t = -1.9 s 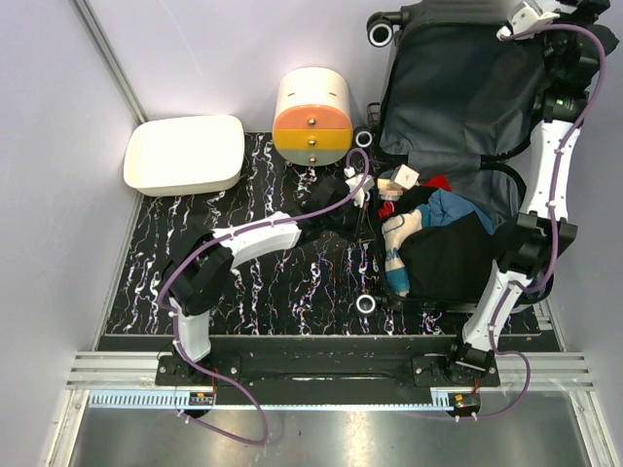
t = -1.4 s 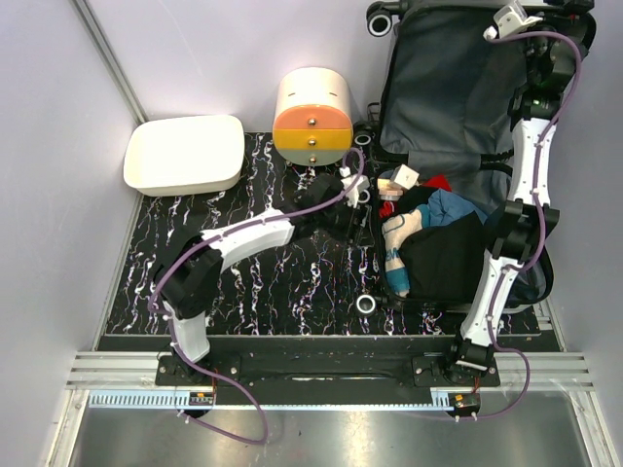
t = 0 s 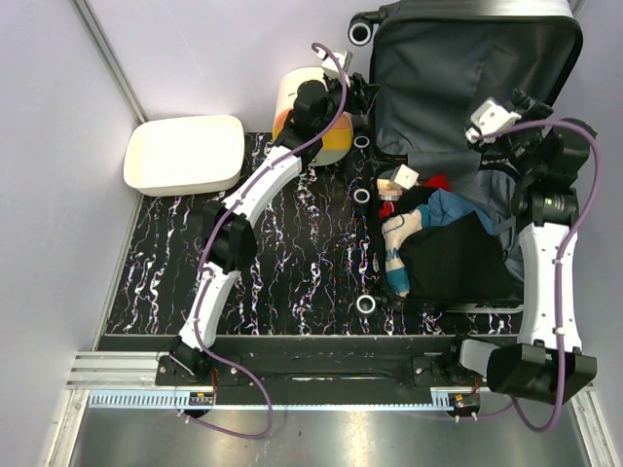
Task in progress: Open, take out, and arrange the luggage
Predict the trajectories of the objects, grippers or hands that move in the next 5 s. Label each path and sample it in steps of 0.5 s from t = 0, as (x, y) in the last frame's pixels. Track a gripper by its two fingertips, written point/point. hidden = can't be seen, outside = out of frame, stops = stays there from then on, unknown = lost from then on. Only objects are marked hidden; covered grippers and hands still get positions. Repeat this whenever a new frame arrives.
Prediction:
black wheeled suitcase: (467, 159) (467, 158) (466, 157) (465, 156) (470, 158) (473, 161) (473, 163) (473, 165) (472, 168) (465, 176) (451, 168)
large folded black garment: (455, 258) (455, 258) (455, 258) (455, 258) (455, 258) (455, 258) (455, 258) (454, 259) (452, 265) (448, 281) (448, 281)
blue garment: (459, 214) (459, 214) (459, 214) (459, 214) (459, 214) (459, 214) (459, 214) (459, 216) (459, 220) (456, 234) (456, 234)
teal and cream lettered towel: (406, 250) (406, 250) (406, 250) (406, 250) (406, 250) (406, 250) (406, 250) (405, 252) (404, 257) (401, 271) (401, 271)
smaller black garment: (419, 209) (419, 209) (419, 209) (419, 209) (419, 209) (419, 209) (419, 209) (419, 211) (418, 215) (417, 228) (417, 228)
red garment: (433, 229) (433, 229) (433, 229) (433, 229) (433, 229) (433, 229) (433, 229) (433, 230) (431, 235) (428, 251) (428, 251)
left gripper: (373, 105)/(380, 89) (335, 127)/(342, 112) (296, 149)/(305, 135) (265, 169)/(275, 156) (267, 173)/(277, 160) (302, 192)/(310, 178) (382, 234)/(382, 217) (379, 237)/(381, 221) (377, 244)/(380, 228) (374, 257)/(379, 242) (338, 238)/(346, 227)
right gripper: (477, 148)/(517, 92) (474, 120)/(501, 76) (470, 93)/(485, 59) (463, 73)/(468, 49) (455, 87)/(461, 63) (453, 95)/(458, 70) (454, 96)/(459, 71) (457, 100)/(461, 74) (460, 101)/(463, 76) (466, 93)/(467, 69) (475, 85)/(478, 60)

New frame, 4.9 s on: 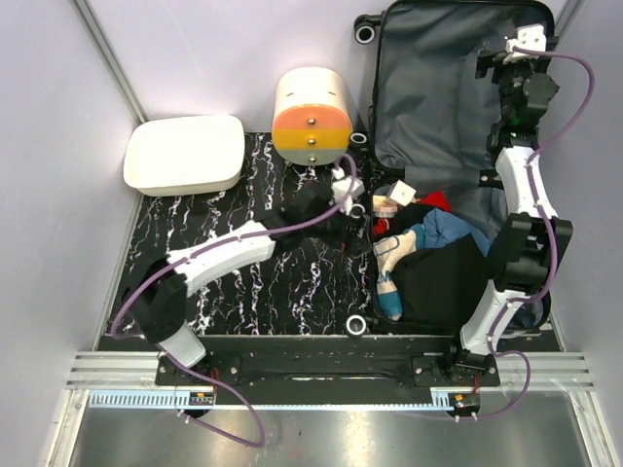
white plastic tub: (184, 155) (184, 155) (184, 155) (187, 175) (202, 211) (214, 222) (216, 223) (224, 228) (229, 231) stops
left gripper: (362, 255)/(370, 243) (267, 191)/(275, 181) (228, 176)/(229, 165) (216, 198)/(214, 188) (245, 241)/(246, 235) (275, 251)/(279, 245) (274, 260)/(278, 255) (290, 255)/(294, 251) (330, 266)/(332, 253) (390, 299)/(387, 264) (426, 294)/(430, 277)
right gripper: (477, 77)/(481, 53) (468, 107)/(471, 80) (458, 170)/(455, 148) (456, 219)/(447, 201) (464, 245)/(448, 229) (468, 260)/(449, 247) (459, 275)/(432, 270) (459, 279)/(434, 280) (456, 280)/(436, 281) (448, 279)/(433, 275) (444, 284)/(427, 277)

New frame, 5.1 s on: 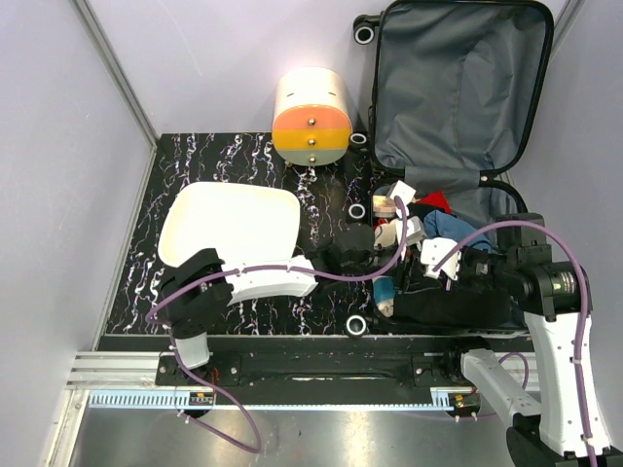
large folded black garment: (450, 287) (446, 288) (459, 301) (456, 297) (361, 215) (306, 214) (251, 216) (221, 221) (234, 232) stops
smaller black garment: (417, 228) (417, 228) (417, 228) (417, 228) hidden hidden hidden (417, 245) stops
left gripper: (432, 291)/(438, 280) (425, 292)/(429, 286) (431, 299)/(435, 294) (443, 285)/(446, 281) (335, 202)/(336, 196) (288, 199)/(289, 193) (243, 198)/(244, 193) (218, 202)/(220, 197) (233, 214)/(236, 210) (231, 205)/(236, 202) (212, 205)/(223, 199)
right gripper: (443, 285)/(425, 277) (460, 288)/(436, 265) (458, 217)/(443, 186) (441, 226)/(427, 195) (435, 227)/(418, 196) (436, 228)/(418, 197) (437, 230)/(418, 199) (437, 232)/(418, 201) (437, 232)/(418, 201) (437, 233)/(419, 201) (437, 241)/(419, 214)

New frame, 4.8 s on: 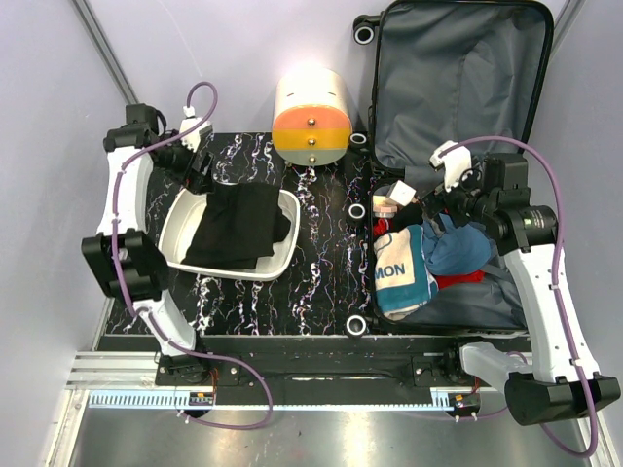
blue garment: (457, 246) (457, 246) (457, 246) (457, 246) (467, 221) (435, 179) (392, 174) (377, 181) (256, 207) (194, 224) (190, 229)
left gripper: (203, 195)/(214, 188) (231, 226)/(242, 221) (238, 223)/(255, 215) (236, 215)/(258, 205) (238, 210)/(261, 198) (278, 211)/(302, 198) (348, 216)/(343, 187) (357, 205)/(352, 191) (247, 211)/(249, 205) (188, 218)/(192, 213) (195, 222)/(204, 217)
right gripper: (437, 233)/(419, 201) (437, 258)/(419, 241) (446, 272)/(423, 254) (446, 264)/(430, 250) (461, 218)/(455, 211) (452, 177)/(449, 172) (413, 172)/(411, 168) (391, 180)/(388, 174) (400, 199)/(384, 185) (408, 213)/(387, 194) (414, 227)/(393, 211)

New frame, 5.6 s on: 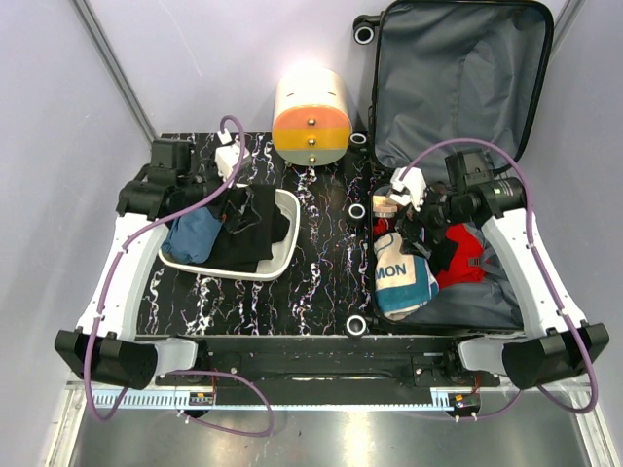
teal and cream lettered towel: (405, 272) (406, 273) (409, 272) (411, 268) (399, 261) (373, 255) (307, 249) (263, 236) (252, 233) stops
left gripper: (235, 233)/(261, 220) (247, 242)/(273, 232) (289, 260)/(320, 252) (352, 272)/(370, 263) (378, 265)/(377, 255) (355, 253)/(359, 249) (292, 244)/(298, 241) (249, 227)/(255, 224) (225, 194)/(242, 189) (222, 196)/(247, 183) (227, 201)/(252, 190)
right gripper: (426, 257)/(402, 249) (416, 251)/(401, 249) (422, 258)/(418, 254) (431, 263)/(428, 257) (425, 255)/(425, 241) (421, 239)/(423, 209) (428, 273)/(423, 220) (437, 272)/(414, 251) (432, 271)/(407, 250) (427, 239)/(410, 237) (424, 238)/(411, 237)

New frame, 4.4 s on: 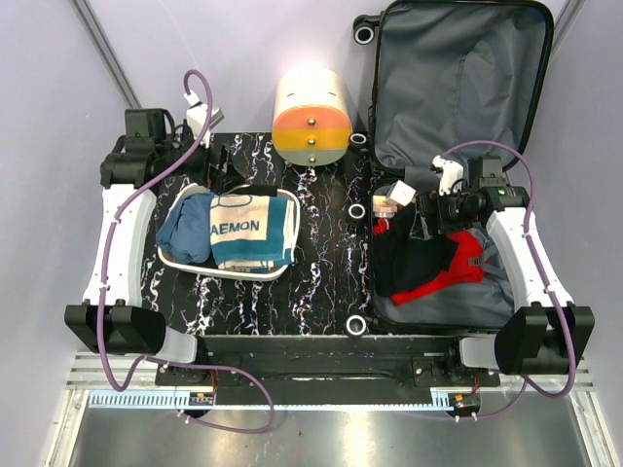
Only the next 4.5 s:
smaller black garment: (414, 250) (414, 250) (413, 239) (404, 236) (384, 228) (342, 225) (293, 225) (247, 231) (229, 226) (220, 226)
left gripper: (221, 195)/(246, 181) (226, 200)/(251, 190) (230, 203)/(256, 193) (274, 222)/(299, 212) (347, 218)/(354, 210) (343, 211)/(342, 204) (300, 209)/(299, 203) (231, 210)/(231, 205) (209, 201)/(209, 196) (196, 206)/(194, 196)
right gripper: (428, 238)/(411, 236) (423, 240)/(409, 239) (428, 230)/(422, 227) (420, 230)/(416, 226) (400, 227)/(397, 223) (394, 232)/(379, 222) (394, 242)/(363, 223) (393, 240)/(362, 220) (392, 239)/(361, 220) (395, 245)/(370, 229)

